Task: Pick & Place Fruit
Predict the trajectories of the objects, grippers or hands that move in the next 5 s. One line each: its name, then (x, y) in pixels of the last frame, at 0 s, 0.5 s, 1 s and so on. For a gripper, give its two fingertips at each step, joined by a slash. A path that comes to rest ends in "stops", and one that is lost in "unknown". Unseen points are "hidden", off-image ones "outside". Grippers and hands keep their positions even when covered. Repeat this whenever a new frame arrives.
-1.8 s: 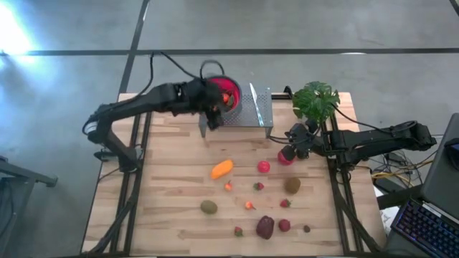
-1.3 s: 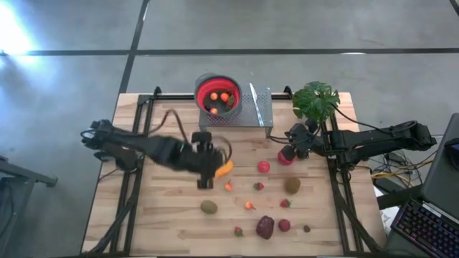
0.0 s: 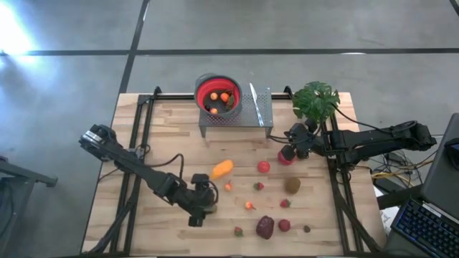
green-brown kiwi: (209, 207) (209, 207) hidden hidden hidden hidden hidden (228, 82) (224, 87) (220, 91) (216, 97)
robot's left gripper: (214, 196)/(213, 212) (211, 197)/(210, 212) (212, 200)/(210, 214) (213, 203)/(211, 215) (220, 187)/(218, 199) (239, 142)/(241, 155) (236, 90)/(241, 102) (226, 75)/(233, 85) (220, 83)/(226, 92) (218, 85)/(225, 95) (215, 83)/(223, 95)

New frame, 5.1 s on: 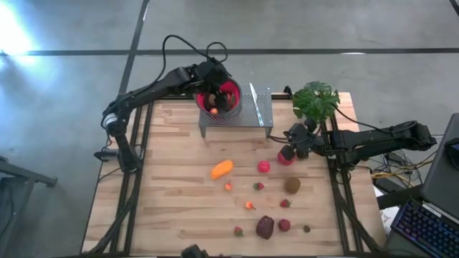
oblong orange fruit: (222, 169) (222, 169) (222, 169) (222, 169) (222, 169) (222, 169) (222, 169) (222, 169) (223, 169) (229, 163) (242, 132)
robot's left gripper: (217, 81)/(225, 94) (227, 104)/(232, 120) (226, 134)/(229, 150) (223, 146)/(228, 161) (222, 155)/(228, 168) (222, 158)/(227, 171) (218, 163)/(223, 175) (217, 164)/(222, 175) (218, 165)/(222, 175) (226, 163)/(229, 173) (240, 126)/(245, 138)

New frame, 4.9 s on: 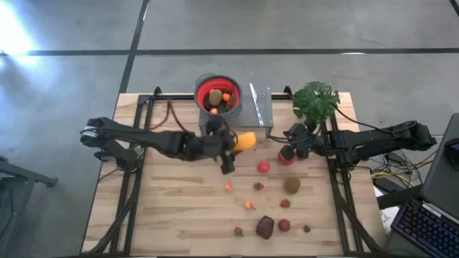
oblong orange fruit: (242, 143) (241, 89) (227, 71) (224, 74) (222, 80) (220, 83) (219, 86) (219, 87) hidden (214, 86) (214, 86)
robot's left gripper: (238, 136)/(242, 148) (235, 84)/(243, 96) (218, 65)/(227, 74) (217, 73)/(224, 81) (213, 79)/(219, 88) (211, 82)/(217, 91) (211, 83)/(217, 93) (210, 81)/(217, 94) (219, 88)/(224, 103) (229, 131)/(229, 147) (231, 163)/(233, 178)

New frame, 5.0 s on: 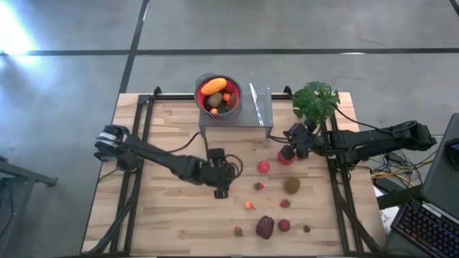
small orange-red fruit: (228, 186) (228, 186) (228, 186) hidden hidden (228, 186) (229, 176) (230, 162) (227, 117) (225, 82) hidden
robot's left gripper: (231, 163)/(233, 178) (229, 173)/(233, 187) (228, 179)/(231, 192) (228, 180)/(230, 193) (227, 180)/(230, 193) (228, 182)/(230, 192) (228, 184)/(229, 189) (232, 174)/(233, 180) (224, 110)/(228, 115) (221, 73)/(226, 78) (224, 78)/(229, 83)

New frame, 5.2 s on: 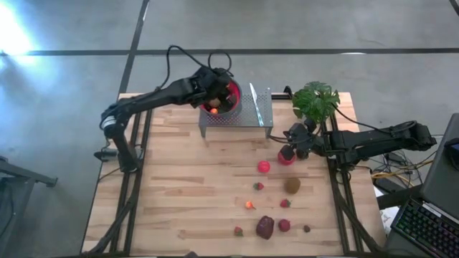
robot's left gripper: (222, 82)/(226, 87) (216, 89)/(221, 94) (218, 92)/(222, 97) (219, 90)/(225, 98) (218, 110)/(223, 120) (223, 154)/(226, 165) (208, 156)/(211, 167) (200, 155)/(203, 165) stops
robot's right gripper: (283, 133)/(283, 133) (283, 133)/(283, 133) (283, 133)/(283, 133) (283, 133)/(283, 133) (281, 135)/(281, 135) (267, 155)/(267, 155) (254, 201)/(254, 201) (248, 234)/(247, 232) (244, 242)/(242, 234) (243, 237)/(242, 230) (240, 238)/(239, 234)

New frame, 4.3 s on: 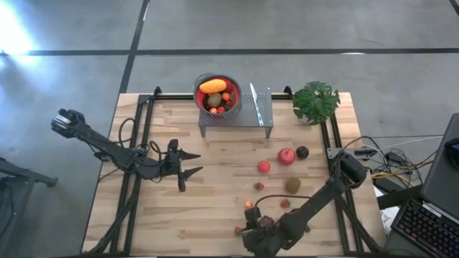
red strawberry: (238, 231) (238, 231) (238, 230) (238, 228) (238, 219) (236, 204) (233, 203) (230, 201) (228, 198) (228, 199) (225, 169)
robot's left gripper: (201, 156)/(203, 167) (201, 157)/(203, 167) (200, 157)/(203, 167) (200, 157)/(203, 167) (203, 164)/(204, 175) (215, 183)/(212, 198) (232, 191)/(227, 207) (235, 193)/(230, 208) (236, 195)/(231, 207) (235, 197)/(232, 205) (234, 194)/(232, 202)
robot's right gripper: (243, 239)/(242, 231) (241, 238)/(240, 233) (239, 238)/(238, 235) (239, 234)/(239, 234) (241, 224)/(241, 224) (240, 208)/(240, 208) (239, 206)/(239, 206) (236, 204)/(236, 204) (234, 201)/(234, 201) (234, 201)/(234, 201) (245, 190)/(245, 184)

